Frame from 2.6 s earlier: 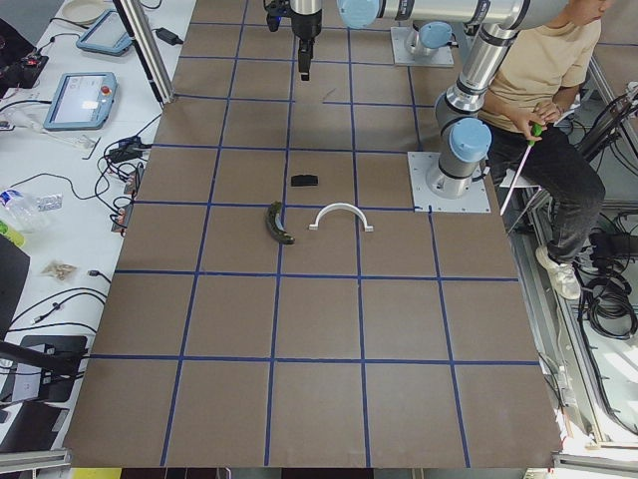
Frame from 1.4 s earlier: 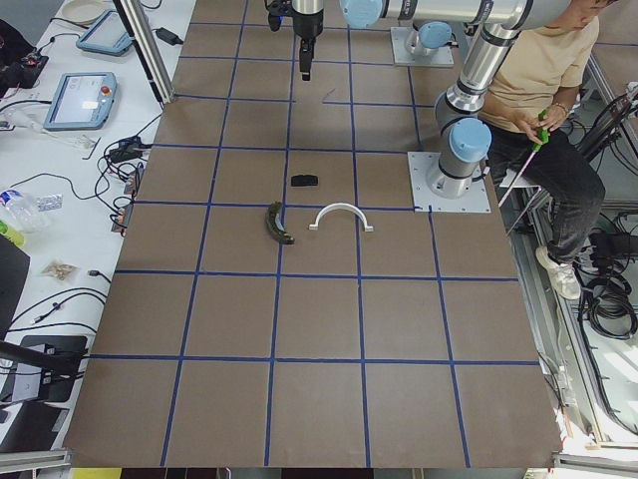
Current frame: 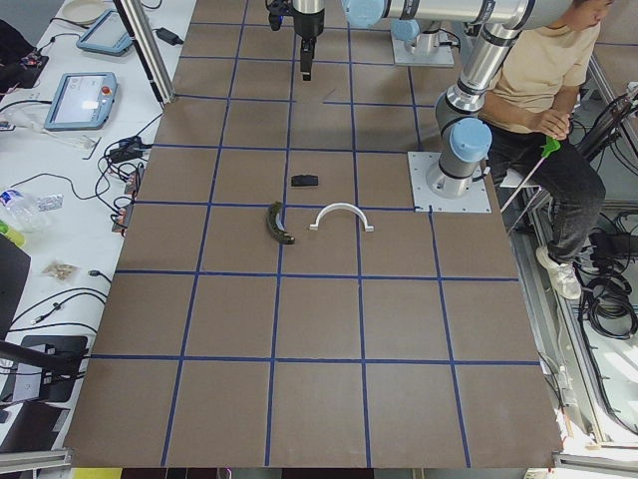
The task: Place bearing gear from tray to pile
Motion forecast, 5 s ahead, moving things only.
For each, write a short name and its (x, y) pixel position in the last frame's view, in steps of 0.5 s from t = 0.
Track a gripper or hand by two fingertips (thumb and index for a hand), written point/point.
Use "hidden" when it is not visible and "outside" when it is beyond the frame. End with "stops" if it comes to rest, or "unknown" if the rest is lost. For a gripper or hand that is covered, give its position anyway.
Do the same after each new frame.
hand on the left: (564, 122)/(566, 134) (564, 121)/(566, 133) (564, 120)/(566, 132) (564, 120)/(566, 131) (563, 119)/(565, 131) (558, 120)/(559, 131) (544, 123)/(545, 133) (531, 126)/(530, 134) (532, 126)/(531, 134) (535, 125)/(533, 133) (538, 125)/(536, 133)
robot's right gripper: outside outside outside outside outside outside outside outside outside (284, 4)/(283, 3) (285, 36)/(284, 34)

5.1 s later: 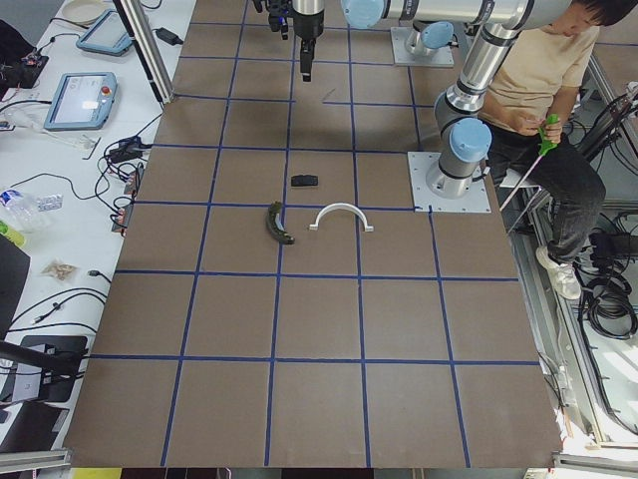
small black bearing gear: hidden hidden (300, 92) (302, 107) (302, 107) (302, 107) hidden hidden hidden hidden hidden
robot's left gripper: (307, 82)/(310, 62) (307, 82)/(310, 61) (307, 81)/(310, 61) (307, 81)/(310, 61) (308, 83)/(311, 63) (306, 100)/(308, 80) (305, 119)/(307, 101) (305, 123)/(305, 106) (299, 119)/(299, 102) stops
robot's right gripper: (285, 41)/(285, 39) (294, 71)/(293, 69) (301, 96)/(301, 94) (306, 105)/(304, 99) (297, 90)/(295, 77) (286, 50)/(285, 37) (289, 11)/outside outside outside outside outside

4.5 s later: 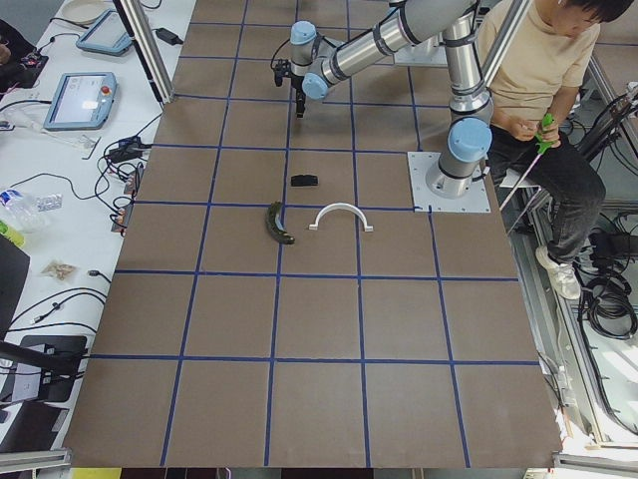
small black bearing gear: hidden hidden (302, 109) (300, 111) (296, 114) (295, 118) (301, 145) (308, 172) (313, 190) stops
small black bearing gear: hidden hidden hidden hidden hidden hidden hidden hidden (288, 14) (292, 48) (295, 78)
green-handled reacher tool: (527, 164) (527, 163) (526, 163) (526, 163) (527, 163) (528, 164) (540, 183) (552, 202) (567, 201) (589, 159) (608, 122)
hand on the left: (535, 126)/(533, 135) (535, 123)/(534, 134) (535, 121)/(535, 133) (535, 122)/(534, 134) (535, 125)/(531, 137) (534, 127)/(530, 138) (529, 126)/(524, 138) (525, 124)/(518, 138) (529, 123)/(523, 137) (554, 122)/(548, 133) (575, 121)/(570, 131)
hand on the right: (543, 124)/(541, 134) (542, 123)/(540, 133) (542, 122)/(539, 131) (542, 122)/(539, 131) (543, 123)/(541, 132) (543, 124)/(541, 134) (537, 136)/(538, 146) (531, 147)/(535, 159) (525, 146)/(531, 158) (521, 118)/(525, 129) (517, 94)/(520, 104)
robot's left gripper: (300, 118)/(300, 102) (301, 118)/(302, 105) (302, 115)/(303, 109) (301, 111)/(301, 107) (296, 114)/(296, 110) (295, 139)/(296, 134) (310, 179)/(310, 174) (314, 191)/(314, 186) (313, 193)/(314, 188) (313, 197)/(314, 191) (312, 200)/(313, 187)
robot's right gripper: outside outside outside outside outside outside outside outside (288, 17)/(287, 14) (292, 46)/(292, 42) (296, 88)/(296, 85)

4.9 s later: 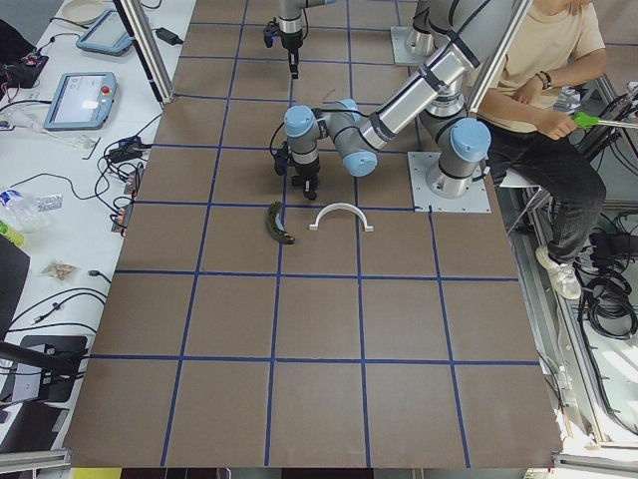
small black bearing gear: (295, 77) (297, 89) (299, 101) (300, 110) stops
green-handled reacher tool: (608, 122) hidden hidden hidden hidden (626, 141) (625, 139) hidden hidden hidden hidden
hand on the left: (575, 121)/(570, 131) outside outside outside outside (613, 144)/(611, 153) (610, 142)/(608, 151) (619, 145)/(617, 156) (634, 151)/(632, 164) outside outside
robot's left gripper: (312, 200)/(314, 188) (304, 192)/(307, 171) (298, 150)/(302, 130) (302, 91)/(307, 73) (309, 72)/(314, 54) (314, 72)/(316, 54) (305, 81)/(307, 63) (301, 96)/(303, 80) (300, 110)/(302, 95) (298, 117)/(300, 102) (298, 115)/(299, 110)
robot's right gripper: (296, 83)/(296, 80) (300, 105)/(300, 101) (301, 108)/(301, 96) (290, 84)/(291, 71) (296, 36)/(297, 24) (308, 3)/outside outside stops

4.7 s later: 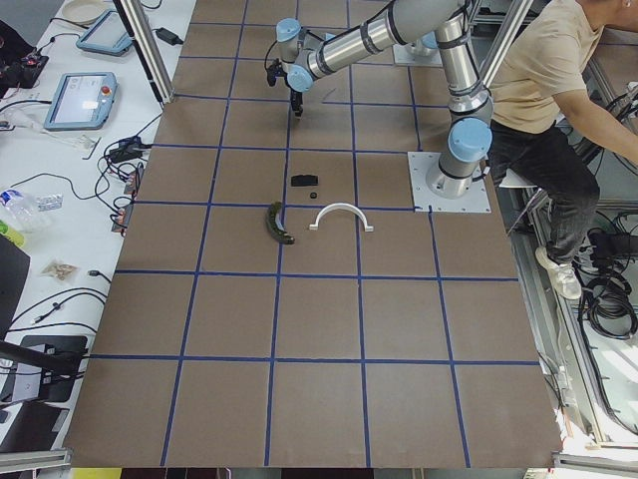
small black bearing gear: (300, 110) (294, 110) (288, 110) (292, 126) (306, 156) (318, 184) (323, 188) (326, 194) stops
robot's left gripper: (298, 117)/(300, 103) (297, 113)/(298, 109) (288, 108)/(288, 103) (283, 133)/(284, 128) (304, 169)/(306, 163) (318, 189)/(319, 184) (321, 192)/(322, 186) (326, 194)/(326, 188) (321, 198)/(324, 180) (308, 177)/(311, 155) (298, 111)/(300, 90)

